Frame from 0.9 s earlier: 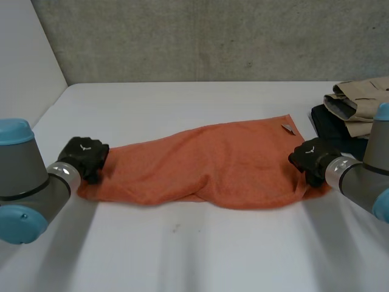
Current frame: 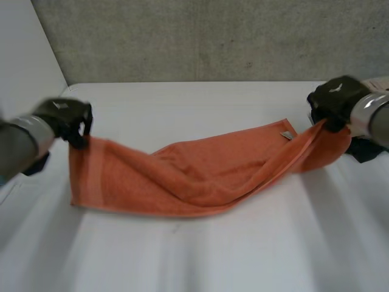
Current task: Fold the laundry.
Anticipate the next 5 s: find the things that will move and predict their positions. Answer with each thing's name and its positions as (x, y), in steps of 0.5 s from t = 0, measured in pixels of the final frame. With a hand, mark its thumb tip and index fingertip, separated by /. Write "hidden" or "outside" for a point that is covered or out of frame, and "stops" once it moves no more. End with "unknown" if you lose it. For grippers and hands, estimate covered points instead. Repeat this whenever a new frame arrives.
orange towel: (207, 172) (208, 176) (213, 174) (218, 171) (215, 174) (213, 176) (214, 172) (213, 115) (194, 51) (199, 142) (204, 173)
left black-gloved robot hand: (81, 145)/(86, 136) (88, 192)/(99, 172) (93, 209)/(108, 185) (91, 192)/(105, 175) (98, 208)/(114, 183) (98, 214)/(116, 186) (93, 189)/(106, 170) (79, 95)/(86, 85) (75, 84)/(80, 73) (94, 170)/(102, 154) (84, 162)/(91, 147)
right black-gloved robot hand: (332, 130)/(321, 119) (322, 147)/(310, 135) (317, 162)/(304, 147) (317, 170)/(304, 155) (324, 180)/(308, 165) (325, 188)/(309, 174) (320, 179)/(305, 165) (321, 95)/(312, 80) (309, 77)/(301, 58) (297, 165)/(286, 150) (318, 146)/(307, 134)

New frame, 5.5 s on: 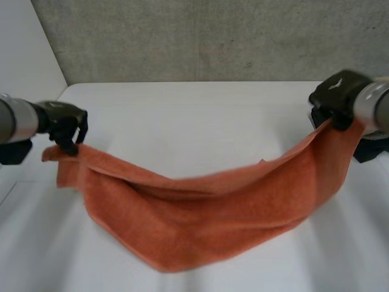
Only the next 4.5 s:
orange towel: (209, 204) (225, 15) (196, 118) (189, 141) (183, 141) (187, 144) (190, 144) (188, 113) (186, 82) (184, 52)
left black-gloved robot hand: (73, 153)/(80, 141) outside (88, 160)/(94, 150) (89, 172)/(98, 154) (82, 158)/(89, 143) (89, 181)/(103, 158) (99, 168)/(106, 156) (86, 130)/(92, 119) (73, 92)/(78, 82) (60, 54)/(64, 44)
right black-gloved robot hand: (340, 127)/(327, 117) outside (293, 161)/(281, 145) (293, 167)/(282, 152) (300, 165)/(288, 149) (298, 171)/(286, 156) (298, 179)/(287, 164) (304, 137)/(294, 122) (310, 96)/(301, 80) (315, 55)/(309, 38)

